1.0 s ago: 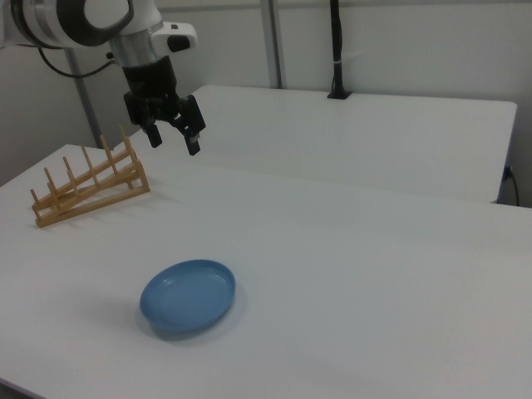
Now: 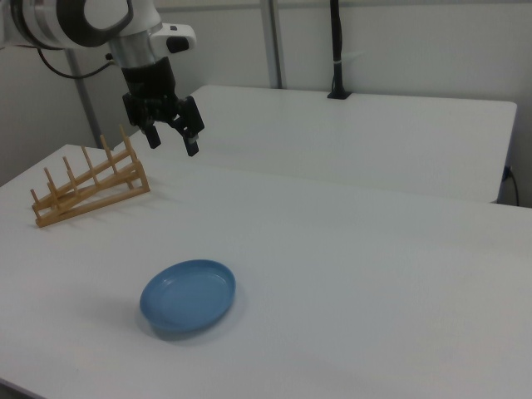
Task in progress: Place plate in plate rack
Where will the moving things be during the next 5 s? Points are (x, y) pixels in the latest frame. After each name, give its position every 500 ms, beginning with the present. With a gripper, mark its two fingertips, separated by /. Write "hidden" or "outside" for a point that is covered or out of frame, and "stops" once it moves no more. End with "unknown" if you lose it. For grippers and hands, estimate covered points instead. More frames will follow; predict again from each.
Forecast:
blue plate: (188, 296) (188, 296) (188, 296) (188, 296) (188, 296) (190, 294) (194, 288) (195, 237) (154, 184) (110, 130) (85, 111)
gripper: (194, 154)/(159, 147) (195, 161)/(154, 158) (209, 205)/(166, 206) (241, 265)/(200, 263) (260, 299)/(225, 292) (248, 310)/(227, 304) (238, 303)/(234, 301) (235, 237)/(233, 237) (188, 144)/(187, 143) (127, 106)/(126, 106) (85, 91)/(84, 91)

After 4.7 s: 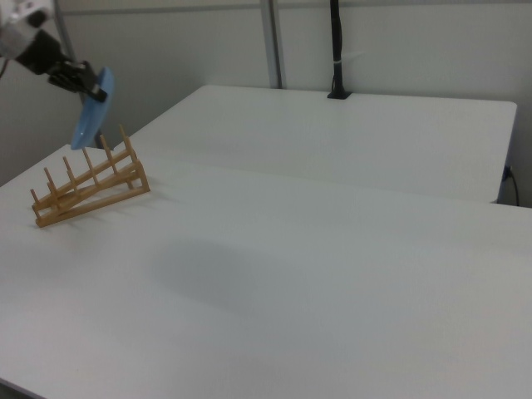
blue plate: (92, 109) (80, 112) (68, 115) (66, 121) (69, 128) (73, 135) (76, 145) (79, 157) stops
gripper: (103, 97)/(101, 97) (84, 98)/(83, 98) (76, 108)/(75, 108) (64, 121)/(63, 121) (75, 120)/(75, 121) (77, 125)/(77, 125) (78, 134)/(77, 134) (78, 138)/(73, 141) (76, 123)/(62, 130) (62, 112)/(47, 109) (63, 114)/(52, 105)

